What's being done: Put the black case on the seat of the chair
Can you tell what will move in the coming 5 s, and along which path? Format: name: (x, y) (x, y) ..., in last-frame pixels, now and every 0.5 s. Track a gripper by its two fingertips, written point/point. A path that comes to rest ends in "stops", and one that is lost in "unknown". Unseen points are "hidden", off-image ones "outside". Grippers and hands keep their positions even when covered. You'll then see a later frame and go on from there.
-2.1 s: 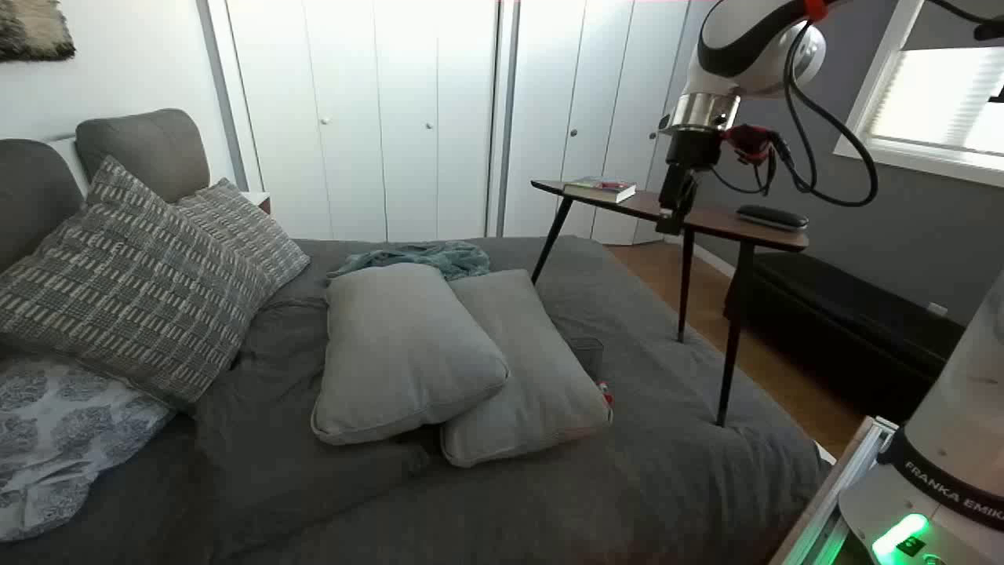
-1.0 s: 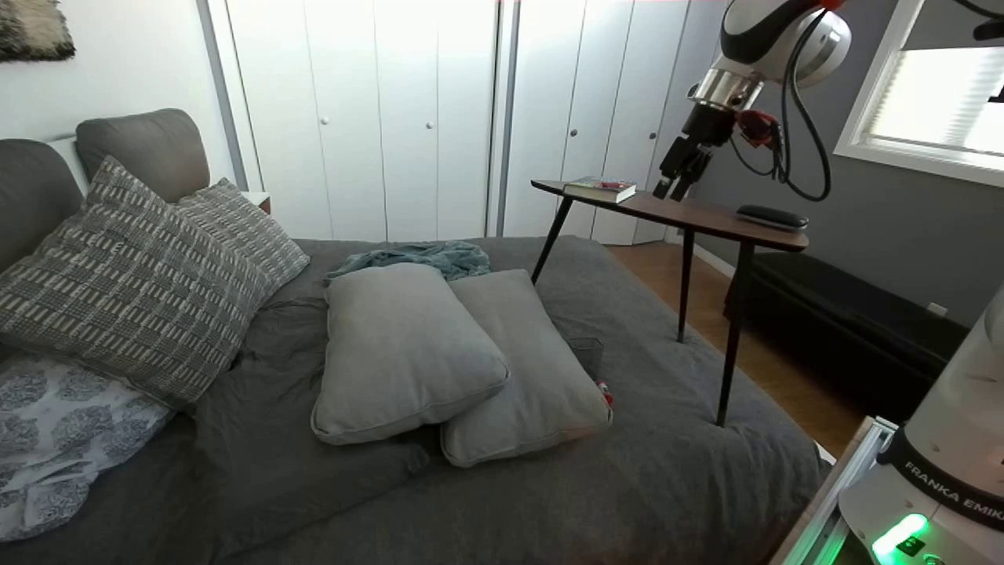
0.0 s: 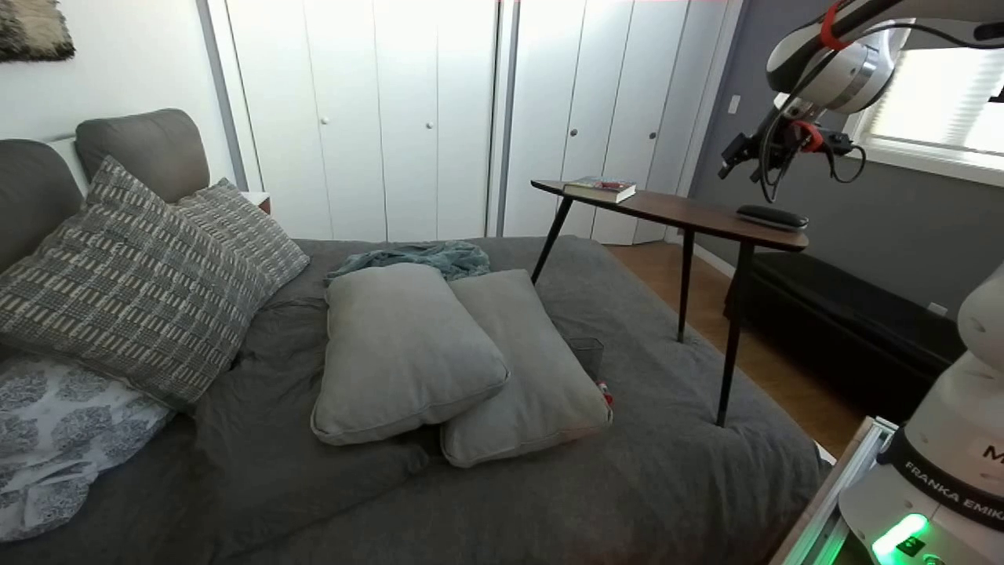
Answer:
gripper: (752, 180)/(722, 177) (760, 181)/(729, 180) (790, 170)/(758, 177) (780, 184)/(756, 189) (792, 189)/(768, 193) (796, 194)/(773, 202) (789, 200)/(771, 208) (779, 207)/(764, 214) (776, 212)/(761, 218) stops

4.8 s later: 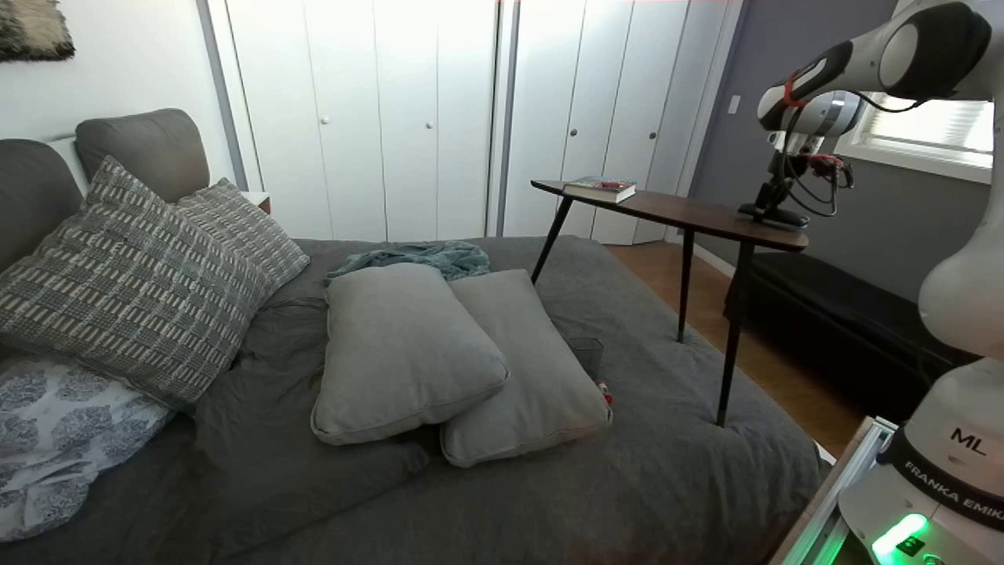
black case: (773, 217) (772, 199) (751, 175) (734, 182) (732, 191) (691, 221) (664, 256) (655, 278) (635, 340) (659, 372) (664, 377)
gripper: (768, 218)/(758, 222) (767, 201)/(758, 207) (741, 174)/(737, 183) (720, 183)/(722, 193) (722, 190)/(724, 199) (677, 223)/(683, 233) (652, 254)/(661, 266) (643, 280)/(645, 292) (625, 342)/(615, 355) (659, 377)/(643, 388) (668, 380)/(648, 388)

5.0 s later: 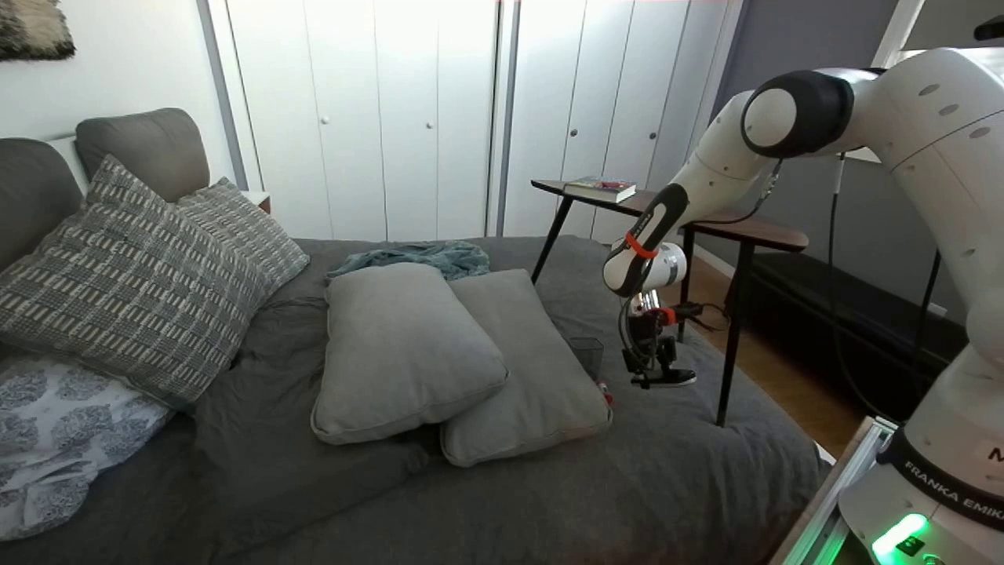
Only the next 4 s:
black case: (664, 377) (656, 384) (654, 392) (652, 400) stops
gripper: (668, 380)/(648, 388) (659, 386)/(635, 388) (662, 385)/(637, 384) (654, 397)/(629, 396) (660, 402)/(635, 401) (658, 394)/(634, 393) (665, 389)/(632, 389) (696, 379)/(663, 384) (712, 359)/(682, 366)

